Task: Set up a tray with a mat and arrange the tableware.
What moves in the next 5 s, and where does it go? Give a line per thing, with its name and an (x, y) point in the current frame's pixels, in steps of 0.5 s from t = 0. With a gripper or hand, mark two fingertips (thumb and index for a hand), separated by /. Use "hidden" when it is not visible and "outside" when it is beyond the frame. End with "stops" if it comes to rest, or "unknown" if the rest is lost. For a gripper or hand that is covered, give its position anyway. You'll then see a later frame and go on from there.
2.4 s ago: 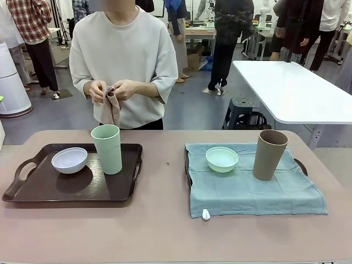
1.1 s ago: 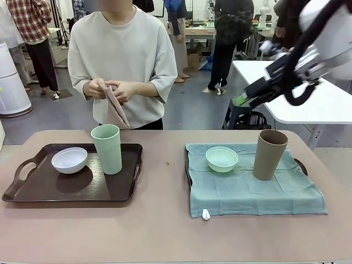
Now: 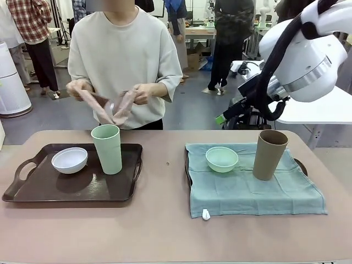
pink cloth mat: (110, 109) (109, 109) (109, 105) (108, 102) (112, 101) (108, 104) (106, 104) (108, 106) (111, 110) (109, 112) (106, 107)
hand on the left: (80, 89)/(77, 91) (83, 85)/(82, 88) (93, 79)/(93, 83) (103, 74)/(105, 77) (97, 70)/(97, 74) (98, 71)/(94, 74) (101, 73)/(96, 76) (105, 75)/(101, 79) (103, 81)/(102, 85) (86, 85)/(86, 89) (66, 78)/(65, 85)
hand on the right: (134, 88)/(134, 94) (131, 84)/(131, 89) (121, 78)/(123, 83) (111, 72)/(114, 76) (118, 72)/(119, 76) (111, 73)/(109, 77) (106, 73)/(104, 78) (108, 76)/(107, 81) (113, 83)/(111, 87) (126, 91)/(124, 96) (142, 84)/(139, 90)
robot's left gripper: outside (13, 94)/outside (29, 103)/(5, 111) (46, 112)/(24, 117) (51, 131)/(29, 133) (50, 133)/(29, 135) (51, 134)/(29, 136) (55, 139)/(34, 140) (57, 145)/(37, 145) (60, 152)/(41, 152) (63, 155)/(44, 155)
robot's right gripper: (227, 116)/(217, 122) (194, 116)/(187, 125) (163, 122)/(160, 135) (145, 128)/(144, 141) (131, 138)/(128, 150) (131, 138)/(128, 150) (127, 144)/(124, 156) (125, 146)/(122, 157) (115, 147)/(112, 158) (110, 147)/(107, 158) (106, 149)/(102, 161)

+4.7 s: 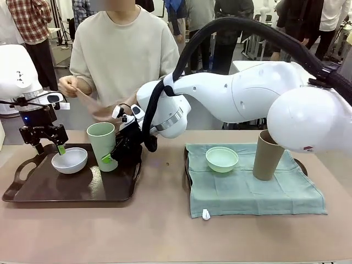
white bowl: (70, 160) (70, 160) (70, 160) (71, 160) (70, 156) (50, 129) (35, 109) stops
tall green cup: (103, 146) (101, 146) (100, 145) (100, 145) (101, 140) (106, 117) (106, 102) stops
pink cloth mat: (107, 113) (106, 103) (110, 86) (109, 78) (105, 80) (99, 89) (94, 109) (80, 138) (73, 170) (72, 183) (74, 182)
hand on the left: (75, 85)/(76, 90) (59, 73)/(57, 81) (58, 43)/(61, 51) (57, 33)/(60, 40) (55, 29)/(54, 36) (44, 43)/(43, 50) (39, 86)/(37, 93) (14, 127)/(9, 134) (6, 161)/(1, 170) (16, 163)/(12, 172) (42, 143)/(32, 149)
hand on the right: (134, 94)/(131, 101) (147, 78)/(144, 82) (155, 47)/(152, 52) (156, 37)/(151, 44) (151, 35)/(147, 40) (142, 53)/(138, 58) (139, 92)/(137, 96) (135, 136)/(133, 142) (127, 162)/(130, 171) (132, 159)/(136, 168) (142, 142)/(144, 148)
robot's left gripper: (61, 154)/(42, 153) (65, 156)/(45, 156) (60, 162)/(56, 162) (60, 162)/(58, 162) (59, 158)/(58, 158) (33, 131)/(32, 131) (18, 104)/(17, 104) (20, 108)/(18, 108) stops
robot's right gripper: (108, 148)/(105, 159) (105, 149)/(102, 160) (101, 153)/(100, 156) (100, 155)/(100, 156) (102, 149)/(101, 156) (111, 123)/(109, 135) (109, 106)/(106, 120) stops

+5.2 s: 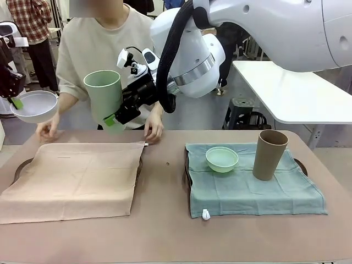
white bowl: (35, 107) (35, 107) (35, 109) (40, 134) (48, 150) (53, 149) (57, 150) (63, 154) (69, 158) (73, 161) (74, 161)
tall green cup: (106, 101) (106, 101) (106, 103) (109, 125) (107, 138) (104, 137) (105, 140) (108, 145) (109, 149) stops
hand on the left: (52, 135)/(40, 140) (88, 129)/(82, 134) (96, 135)/(93, 141) outside outside outside outside outside (114, 128)/(111, 136) stops
hand on the right: (146, 135)/(147, 140) (162, 127)/(164, 133) (170, 130)/(173, 136) outside outside outside outside outside outside outside outside
robot's left gripper: (19, 108)/(18, 108) (19, 108)/(18, 108) (19, 108)/(18, 108) (25, 139)/(24, 139) (35, 151)/(34, 151) (38, 150)/(37, 150) (43, 146)/(42, 146) (51, 156)/(50, 156) (57, 156)/(56, 156) (67, 160)/(53, 159) (65, 158)/(53, 158)
robot's right gripper: (111, 109)/(107, 122) (111, 109)/(107, 122) (111, 109)/(107, 122) (114, 136)/(111, 148) (109, 145)/(106, 157) (107, 142)/(104, 154) (107, 144)/(106, 157) (109, 148)/(108, 162) (110, 153)/(110, 165) (111, 152)/(110, 166) (116, 147)/(114, 161)

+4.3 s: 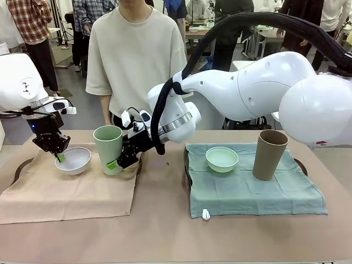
hand on the right: outside outside outside outside (155, 96)/(154, 101) (142, 38)/(140, 40) (140, 5)/(138, 2) stops
robot's left gripper: (61, 160)/(59, 160) (69, 158)/(50, 157) (63, 154)/(48, 154) (57, 138)/(41, 136) (69, 120)/(53, 117) (78, 120)/(60, 116) (77, 120)/(59, 116) (77, 120)/(59, 116) (79, 116)/(61, 114) (69, 116)/(54, 119) (20, 104)/(11, 116)
robot's right gripper: (110, 153)/(109, 165) (112, 150)/(111, 165) (124, 141)/(120, 153) (146, 139)/(138, 149) (177, 110)/(160, 119) (210, 116)/(185, 127) (207, 111)/(183, 122) (207, 112)/(183, 123) (225, 109)/(201, 119) (286, 101)/(259, 100) (323, 97)/(309, 80)

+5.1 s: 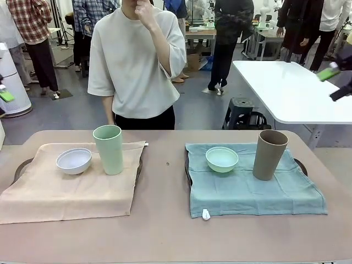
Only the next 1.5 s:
hand on the right: (138, 5)/(137, 1) (138, 5)/(137, 1) (148, 62)/(146, 64) (167, 116)/(168, 122)
robot's left gripper: (11, 102)/(3, 115) outside outside outside
robot's right gripper: (332, 99)/(320, 80) outside/(342, 87) outside outside

